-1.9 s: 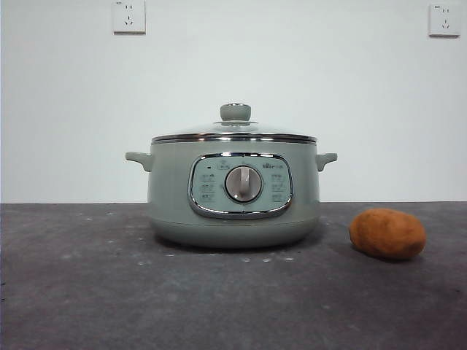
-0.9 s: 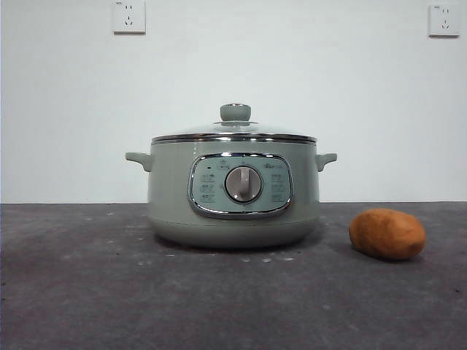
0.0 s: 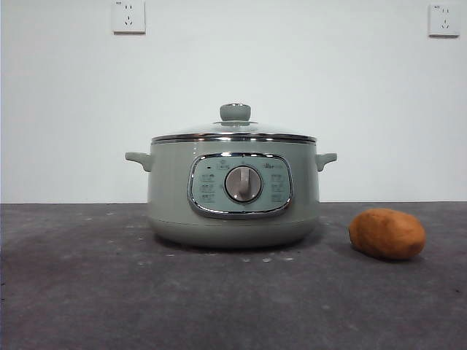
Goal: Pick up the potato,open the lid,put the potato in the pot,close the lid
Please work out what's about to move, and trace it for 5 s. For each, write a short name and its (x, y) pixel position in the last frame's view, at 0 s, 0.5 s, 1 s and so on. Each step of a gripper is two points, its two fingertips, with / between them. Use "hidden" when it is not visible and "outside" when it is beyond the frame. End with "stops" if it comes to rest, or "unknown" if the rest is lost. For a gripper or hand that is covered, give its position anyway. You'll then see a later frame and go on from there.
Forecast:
orange-brown potato: (387, 234) (387, 234) (387, 234) (387, 234) (386, 234) (388, 194) hidden hidden hidden hidden hidden
left black gripper: outside outside outside outside outside outside outside (186, 62)/(229, 41) (214, 111)/(257, 101) (217, 121)/(257, 118) (221, 119)/(254, 118)
right black gripper: outside outside outside (363, 169)/(426, 183) (357, 226)/(414, 228) (365, 188)/(409, 185) outside outside outside outside outside

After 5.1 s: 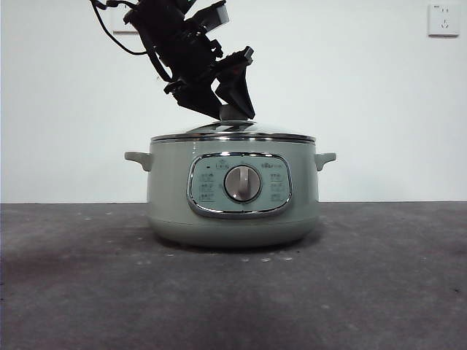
orange-brown potato: hidden hidden (434, 2) (302, 39) (229, 117) hidden hidden hidden hidden hidden hidden
glass pot lid with green knob: (234, 128) (232, 111) (181, 3) hidden hidden hidden hidden hidden (171, 3) (231, 79) (237, 112)
left black gripper: (223, 119)/(253, 118) (221, 96)/(252, 95) outside outside outside outside outside outside outside (218, 62)/(250, 60) (225, 98)/(256, 96)
right black gripper: outside outside outside (263, 30)/(301, 46) (215, 108)/(247, 114) (212, 185)/(245, 191) (208, 102)/(255, 115) outside outside outside outside

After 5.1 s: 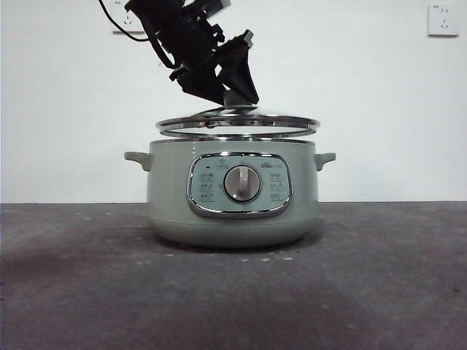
glass pot lid with green knob: (238, 119) (228, 125) (231, 127) stops
left black gripper: (227, 105)/(258, 103) (220, 114)/(250, 114) (221, 116)/(251, 116) (222, 118)/(253, 117) (223, 119)/(254, 118) (222, 118)/(253, 115) (216, 107)/(248, 98) (197, 69)/(230, 51) outside outside outside

